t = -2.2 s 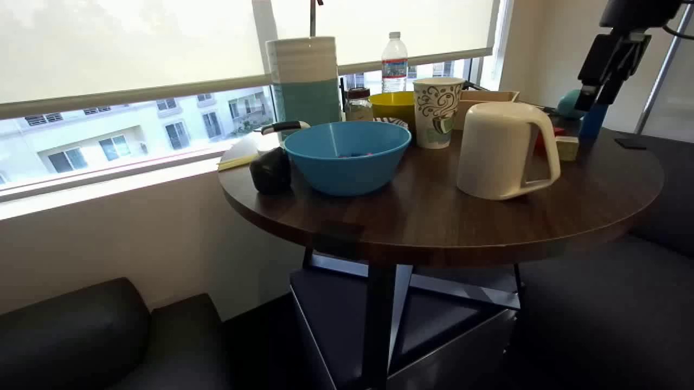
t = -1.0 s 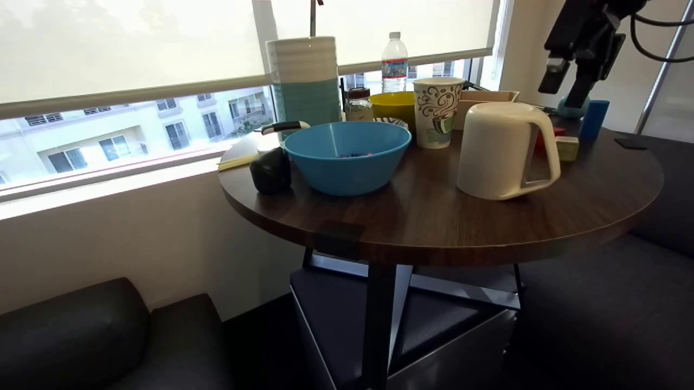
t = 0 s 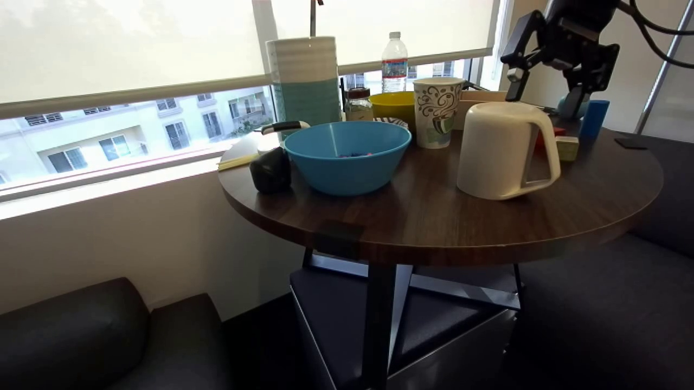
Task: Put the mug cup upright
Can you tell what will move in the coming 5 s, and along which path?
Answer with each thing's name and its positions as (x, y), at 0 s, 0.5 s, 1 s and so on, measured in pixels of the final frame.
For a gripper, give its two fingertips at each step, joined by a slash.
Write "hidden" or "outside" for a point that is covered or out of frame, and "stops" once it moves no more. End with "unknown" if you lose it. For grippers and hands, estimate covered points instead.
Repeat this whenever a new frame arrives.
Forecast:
white mug: (503, 151) (500, 152) (499, 153) (499, 153) (499, 153) (500, 153) (502, 154) (501, 154) (498, 152) (490, 144) (495, 135)
gripper: (565, 120)/(515, 104) (551, 129)/(498, 107) (541, 141)/(480, 117) (536, 143)/(470, 120) (535, 152)/(465, 130) (536, 158)/(463, 139) (536, 152)/(465, 136) (536, 155)/(465, 139) (533, 154)/(463, 139) (522, 144)/(453, 128) (533, 139)/(460, 127)

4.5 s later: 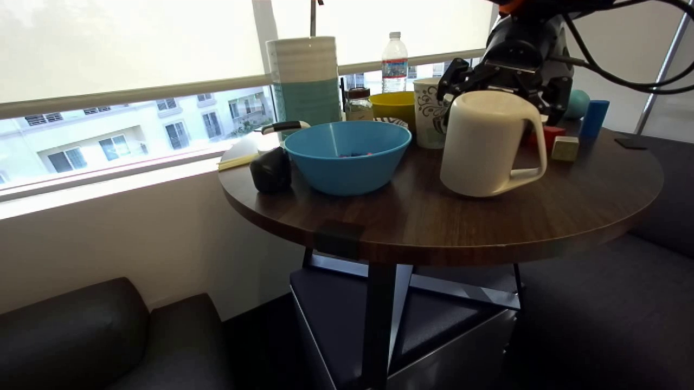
white mug: (489, 143) (495, 134) (498, 130) (495, 140) (499, 148) (504, 148) stops
gripper: (523, 144)/(453, 128) (535, 137)/(461, 126) (525, 131)/(460, 124) (523, 142)/(462, 138) (527, 148)/(461, 146) (533, 126)/(463, 120) (557, 86)/(487, 72) (581, 91)/(511, 73) (576, 118)/(509, 102) (570, 134)/(504, 121) (571, 136)/(504, 126)

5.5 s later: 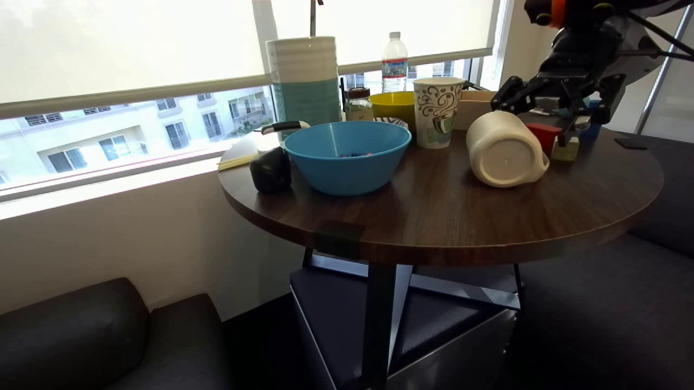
white mug: (505, 148) (498, 145) (485, 139) (496, 135) (525, 132) (537, 134) (504, 132) (470, 127) (463, 127) (468, 130) (472, 133)
gripper: (561, 145)/(498, 137) (533, 152)/(504, 148) (519, 145)/(511, 144) (531, 144)/(521, 143) (562, 127)/(551, 127) (567, 124)/(556, 125) (527, 113)/(518, 114) (480, 108)/(473, 108) (483, 110)/(477, 110) (499, 115)/(484, 115) (516, 69)/(478, 67)

